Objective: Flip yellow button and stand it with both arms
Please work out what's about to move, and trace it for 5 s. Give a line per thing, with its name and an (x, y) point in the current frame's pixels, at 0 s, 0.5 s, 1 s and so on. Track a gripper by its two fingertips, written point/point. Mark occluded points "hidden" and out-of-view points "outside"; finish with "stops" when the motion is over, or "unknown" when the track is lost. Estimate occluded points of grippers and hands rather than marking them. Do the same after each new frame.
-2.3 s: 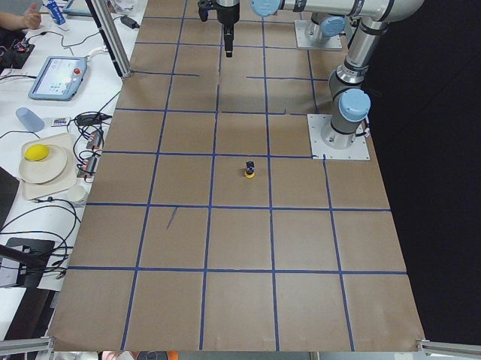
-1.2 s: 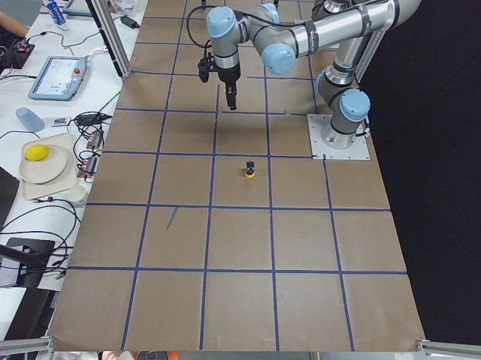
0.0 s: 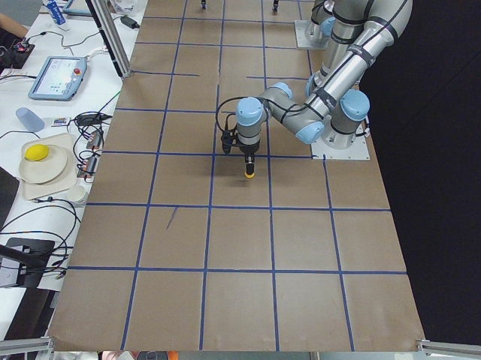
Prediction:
yellow push button with black body: (250, 169) (250, 169) (250, 169) (247, 163) (245, 155) hidden hidden hidden (240, 10) hidden hidden
robot's left gripper: (251, 172)/(250, 153) (250, 177)/(249, 159) (249, 175)/(248, 160) (248, 170)/(248, 162) (243, 149)/(243, 140) (242, 104)/(243, 94) (240, 66)/(241, 56) (238, 30)/(239, 20) (239, 14)/(239, 4) (238, 8)/outside (239, 3)/outside

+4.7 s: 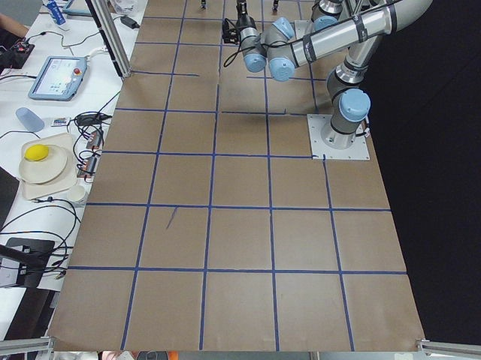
robot's left gripper: (238, 6)/outside (239, 4)/outside (238, 4)/outside (238, 4)/outside (238, 4)/outside (239, 5)/outside (241, 14)/outside (243, 36)/(241, 14) (237, 63)/(235, 42) (229, 77)/(230, 59) (224, 66)/(225, 52)

